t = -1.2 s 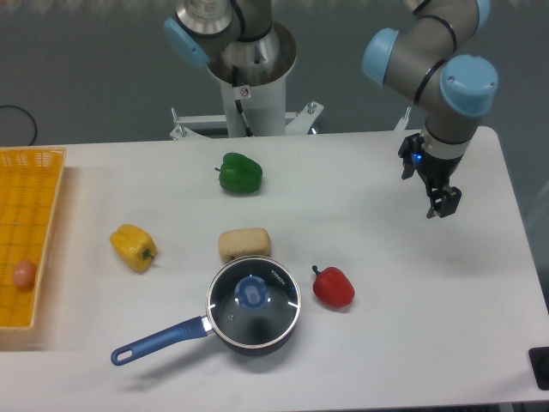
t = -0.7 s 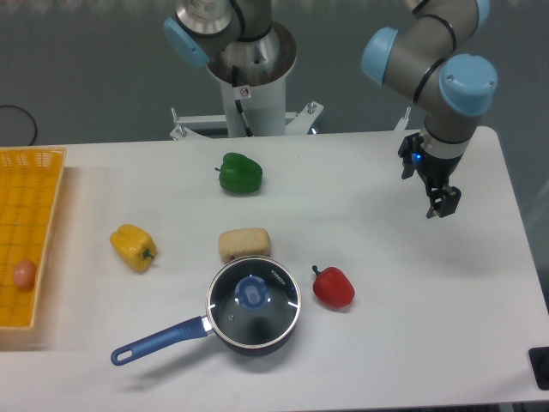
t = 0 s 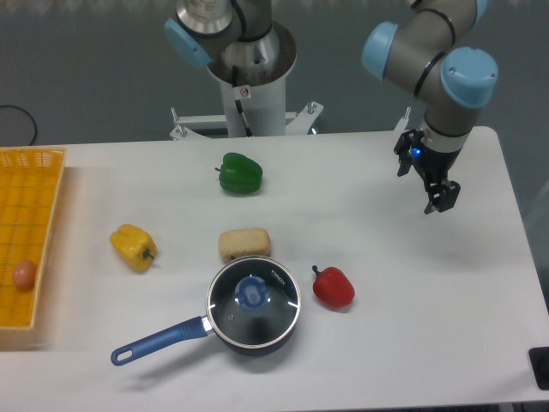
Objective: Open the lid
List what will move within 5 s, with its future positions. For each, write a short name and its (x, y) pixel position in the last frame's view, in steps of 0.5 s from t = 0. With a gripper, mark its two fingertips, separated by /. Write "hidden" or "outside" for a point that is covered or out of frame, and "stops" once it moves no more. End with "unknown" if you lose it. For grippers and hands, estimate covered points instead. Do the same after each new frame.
gripper: (429, 209)/(404, 175) (410, 209)/(381, 176) (365, 223)/(330, 193) (329, 256)/(294, 224) (298, 289)/(266, 255) (283, 300)/(252, 266) (276, 311)/(245, 276) (276, 314)/(245, 280) (272, 314)/(242, 280) (270, 313)/(242, 280) (266, 310)/(243, 284)

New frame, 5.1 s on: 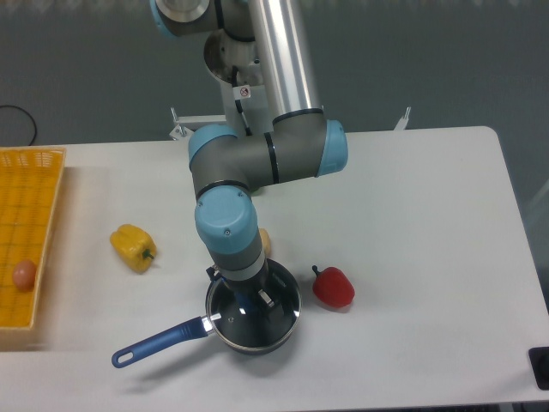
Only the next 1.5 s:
glass lid with blue knob: (253, 303) (254, 302) (261, 289) (268, 273)
gripper: (266, 310)/(243, 284) (265, 309)/(244, 285) (267, 302)/(247, 279) (277, 280)/(257, 257)

